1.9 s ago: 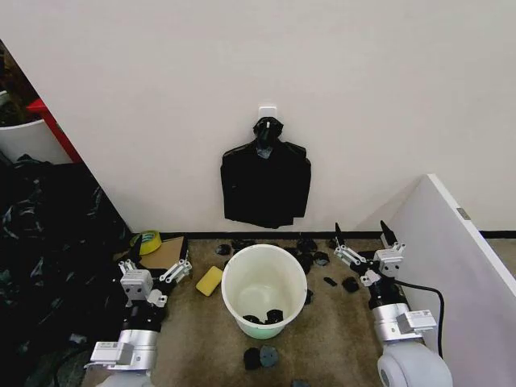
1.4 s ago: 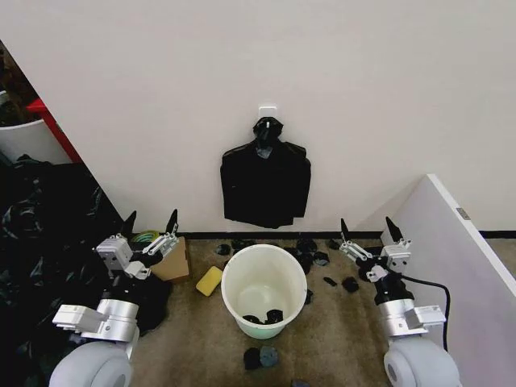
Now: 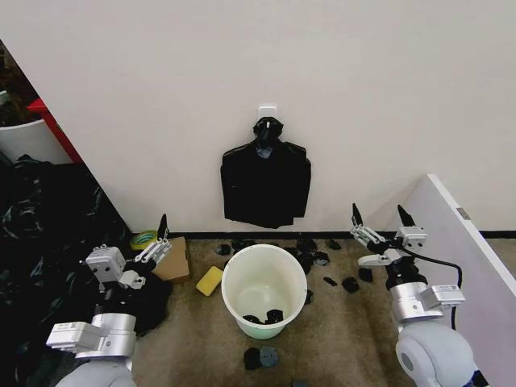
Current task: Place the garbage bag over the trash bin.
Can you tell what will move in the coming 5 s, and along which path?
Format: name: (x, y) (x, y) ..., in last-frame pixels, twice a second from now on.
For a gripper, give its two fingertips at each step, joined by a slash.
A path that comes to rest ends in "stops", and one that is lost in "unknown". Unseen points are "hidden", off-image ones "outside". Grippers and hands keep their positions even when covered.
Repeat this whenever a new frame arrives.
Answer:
black garbage bag: (265, 181) (265, 181) (265, 181) (265, 181) (265, 181) (265, 180) (264, 179) (262, 181) (258, 194) (256, 198) (265, 194)
robot's left gripper: (120, 223)/(163, 217) (114, 228)/(157, 221) (108, 237)/(151, 228) (105, 239)/(148, 228) stops
robot's right gripper: (395, 206)/(357, 206) (350, 197)/(322, 196) (292, 174)/(279, 157) (271, 163)/(259, 143) (271, 152)/(262, 137) (269, 140)/(267, 135) (266, 145)/(266, 145) (242, 205)/(242, 205) (238, 259)/(238, 259) (245, 270)/(244, 270) (268, 240)/(259, 253)

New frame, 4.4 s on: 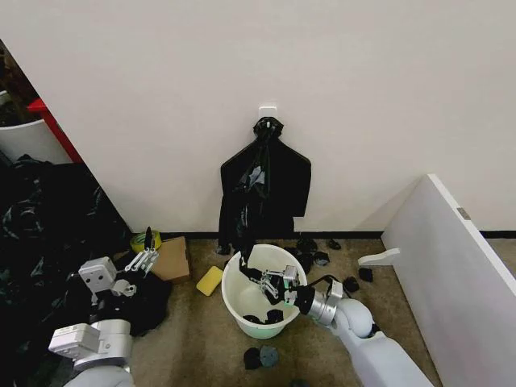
black garbage bag: (253, 198) (265, 194) (264, 194) (264, 194) (265, 193) (262, 189) (259, 185) (258, 185) (256, 185) (251, 187) (246, 195)
robot's left gripper: (105, 240)/(148, 230) (104, 241)/(147, 230) (106, 241)/(149, 231) (103, 243)/(146, 232) (105, 244)/(147, 233) (120, 220)/(160, 215) (178, 188)/(206, 204) (201, 182)/(222, 204) (223, 190)/(234, 205) (222, 195)/(223, 197) (198, 191)/(198, 191)
robot's right gripper: (242, 272)/(242, 272) (260, 244)/(254, 253) (284, 218)/(260, 233) (269, 210)/(251, 224) (272, 213)/(268, 216) (270, 200)/(270, 200) (268, 191)/(268, 191) (262, 191)/(262, 191) (264, 189)/(264, 189) (268, 192)/(267, 192) (270, 228)/(270, 228)

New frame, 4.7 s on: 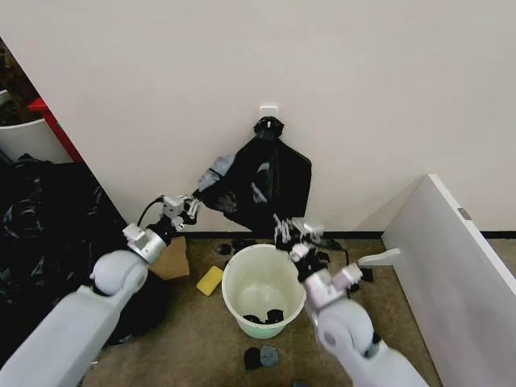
black garbage bag: (249, 188) (243, 199) (250, 204) (258, 219) (262, 235) (263, 266) (261, 289) (261, 298) (260, 304) (259, 308) (259, 309)
robot's left gripper: (209, 188)/(210, 188) (195, 204)/(196, 204) (204, 195)/(205, 195) (215, 205)/(215, 205) (221, 223)/(221, 223) (236, 262)/(236, 262) (221, 283)/(221, 283) (217, 313)/(217, 313) stops
robot's right gripper: (272, 204)/(272, 204) (271, 232)/(271, 232) (292, 209)/(291, 209) (298, 210)/(298, 210) (299, 227)/(299, 227) (297, 269)/(297, 269) (297, 307)/(297, 307) (299, 325)/(299, 325) (307, 328)/(306, 328) (308, 325)/(308, 325) (308, 320)/(308, 320)

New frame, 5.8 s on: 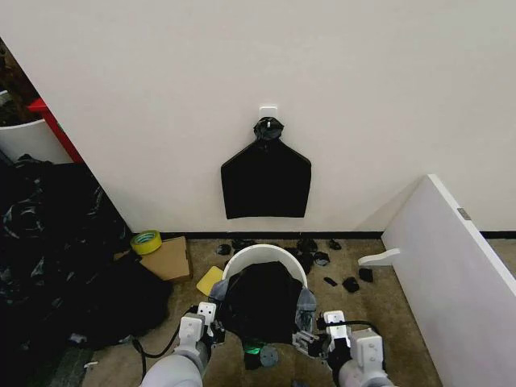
robot's left gripper: (218, 316)/(218, 316) (218, 315)/(218, 315) (217, 316)/(217, 316) (217, 322)/(217, 322) (216, 323)/(216, 323) (207, 323)/(220, 324) (190, 310)/(224, 312) (190, 301)/(227, 302) (161, 244)/(197, 235) (131, 233)/(164, 216) (141, 237)/(174, 221)
robot's right gripper: (324, 320)/(293, 323) (315, 329)/(284, 332) (310, 330)/(298, 332) (310, 326)/(310, 326) (319, 316)/(319, 316) (317, 317)/(316, 317) (315, 319)/(307, 322) (331, 298)/(304, 305) (309, 237)/(285, 252) (289, 240)/(271, 255) (285, 248)/(277, 256)

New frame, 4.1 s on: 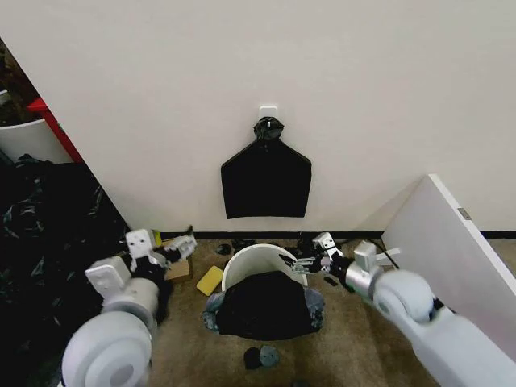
black garbage bag: (263, 307) (263, 307) (262, 307) (259, 303) (259, 294) (258, 292) stops
pale green trash bin: (264, 290) (264, 290) (264, 290) (265, 286) (272, 281) (274, 284) stops
robot's left gripper: (151, 237)/(187, 225) (133, 233)/(166, 217) (142, 238)/(174, 222) (144, 240)/(177, 224) (147, 242)/(180, 226) (142, 244)/(176, 228) (150, 252)/(185, 240) (182, 251)/(214, 251) (164, 262)/(199, 262) (161, 266)/(196, 265) (178, 294)/(211, 292)
robot's right gripper: (303, 237)/(282, 255) (287, 242)/(271, 256) (284, 251)/(278, 256) (283, 256)/(283, 257) (315, 269)/(314, 268) (314, 284)/(313, 283) (322, 271)/(312, 267) (300, 269)/(275, 278) (293, 267)/(272, 275) (286, 272)/(280, 274) (281, 276)/(281, 276)

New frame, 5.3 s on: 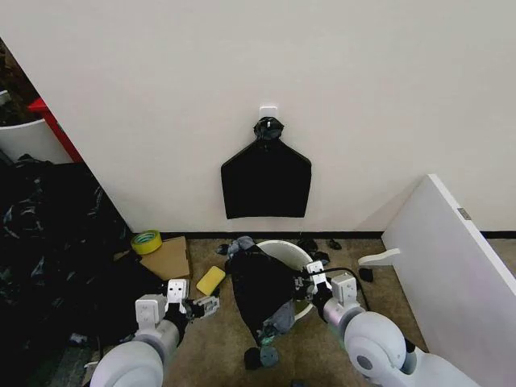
black garbage bag: (262, 289) (264, 288) (268, 287) (268, 287) (266, 288) (258, 285) (255, 277) (260, 261) (259, 253) (256, 247) (251, 246)
pale green trash bin: (274, 286) (275, 286) (277, 286) (276, 286) (275, 286) (265, 286) (258, 284) (255, 280) (254, 273) (254, 265) (250, 264)
robot's left gripper: (185, 292)/(218, 291) (217, 285)/(247, 284) (231, 278)/(259, 276) (239, 282)/(264, 282) (241, 286)/(253, 285) (230, 284)/(230, 284) (217, 272)/(218, 272) (211, 257)/(212, 258) (215, 245)/(215, 245) (215, 242)/(215, 242) (210, 244)/(211, 244)
robot's right gripper: (290, 271)/(290, 271) (298, 273)/(297, 273) (303, 271)/(303, 271) (301, 272)/(301, 272) (300, 273)/(300, 273) (292, 276)/(291, 276) (294, 257)/(293, 257) (312, 248)/(312, 248) (312, 260)/(312, 260) (304, 252)/(296, 256) (330, 243)/(306, 257)

